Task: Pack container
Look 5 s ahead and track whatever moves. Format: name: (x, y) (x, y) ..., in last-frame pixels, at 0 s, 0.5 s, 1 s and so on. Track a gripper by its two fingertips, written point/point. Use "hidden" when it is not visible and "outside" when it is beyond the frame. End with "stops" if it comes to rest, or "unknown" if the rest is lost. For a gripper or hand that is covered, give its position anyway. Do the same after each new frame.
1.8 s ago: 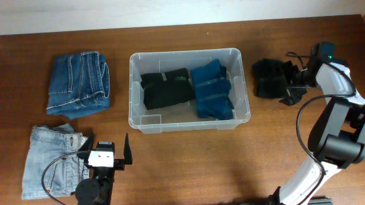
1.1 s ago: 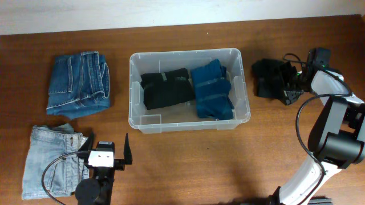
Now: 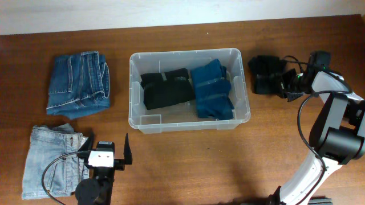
black folded garment: (267, 75) (265, 72) (265, 71) (264, 71) (264, 72) (264, 71) (264, 71) (264, 70) (230, 68) (193, 84) (173, 102)
robot's right gripper: (277, 88)/(279, 94) (277, 75)/(279, 80) (279, 53)/(285, 67) (271, 77)/(282, 93) (271, 77)/(280, 93) (266, 78)/(275, 93) (272, 84)/(276, 90) (274, 81)/(275, 84) (259, 58)/(261, 61) (197, 80)/(202, 82) (184, 88)/(192, 90)

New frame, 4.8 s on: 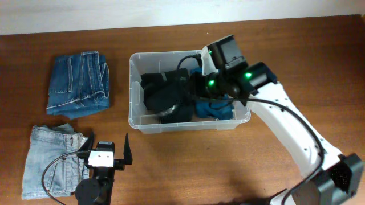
black folded garment: (173, 102) (173, 102) (173, 102) (173, 102) (173, 102) (172, 101) (174, 100) (173, 102) (166, 107) stops
robot's right gripper: (182, 88)/(188, 90) (182, 83)/(193, 84) (171, 101)/(190, 98) (163, 102)/(185, 96) (165, 106)/(181, 100) (171, 101)/(174, 100) (170, 93)/(171, 92) (178, 98)/(180, 96) (168, 108)/(175, 96) (157, 86)/(165, 81) (166, 95)/(166, 95)

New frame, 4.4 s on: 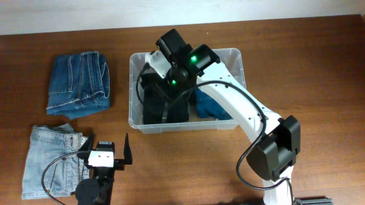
robot's right gripper: (157, 91)/(167, 83) (166, 92)/(166, 92) (161, 107)/(161, 107) (159, 97)/(159, 97) (152, 103)/(153, 103) (151, 112)/(152, 111) (163, 106)/(163, 106) (173, 95)/(175, 95) (179, 106)/(181, 105) (179, 93)/(190, 91) (227, 62)/(259, 65)

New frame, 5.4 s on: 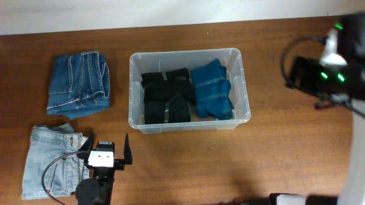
robot's left gripper: (94, 133)/(126, 135) (94, 133)/(126, 135) (94, 133)/(126, 135) (94, 133)/(126, 135) (94, 133)/(126, 135) (109, 129)/(140, 140) (76, 140)/(121, 155) (48, 109)/(101, 123) (14, 57)/(56, 57) (8, 81)/(37, 74) (33, 101)/(54, 93)
robot's right gripper: (287, 77)/(325, 89) (299, 101)/(333, 118) (288, 113)/(318, 128) stops

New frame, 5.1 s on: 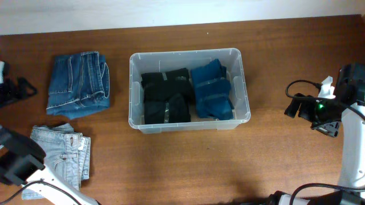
light blue folded jeans: (56, 161) (56, 161) (56, 161) (56, 161) (56, 161) (56, 161) (60, 159) (77, 149) (98, 134) (106, 129) (106, 129)
dark blue folded jeans: (79, 84) (79, 84) (79, 84) (79, 84) (79, 84) (79, 84) (79, 84) (79, 84) (83, 76) (86, 72) (86, 72)
robot's left gripper: (18, 100)/(41, 92) outside (17, 161)/(37, 138) (5, 173)/(28, 149) (12, 175)/(35, 151) (22, 179)/(43, 156) (32, 181)/(51, 157) (52, 164)/(72, 144) (87, 143)/(100, 124) (64, 129)/(84, 115) (65, 128)/(86, 115)

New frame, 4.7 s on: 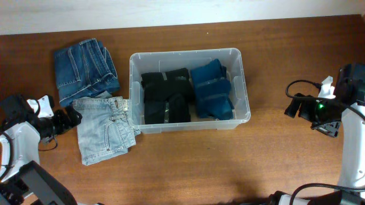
light blue folded jeans: (106, 129) (106, 129) (106, 129) (106, 129) (106, 129) (106, 129) (109, 129) (111, 130) (105, 121) (88, 100) (100, 72)
robot's left gripper: (59, 130)/(81, 116) (70, 130)/(89, 117) (76, 127)/(93, 114) (78, 128)/(95, 116) (84, 128)/(99, 116) (86, 128)/(101, 117) (91, 128)/(99, 122) (97, 128)/(98, 127) (90, 117)/(92, 115) (73, 94)/(75, 92) (80, 68)/(82, 68)

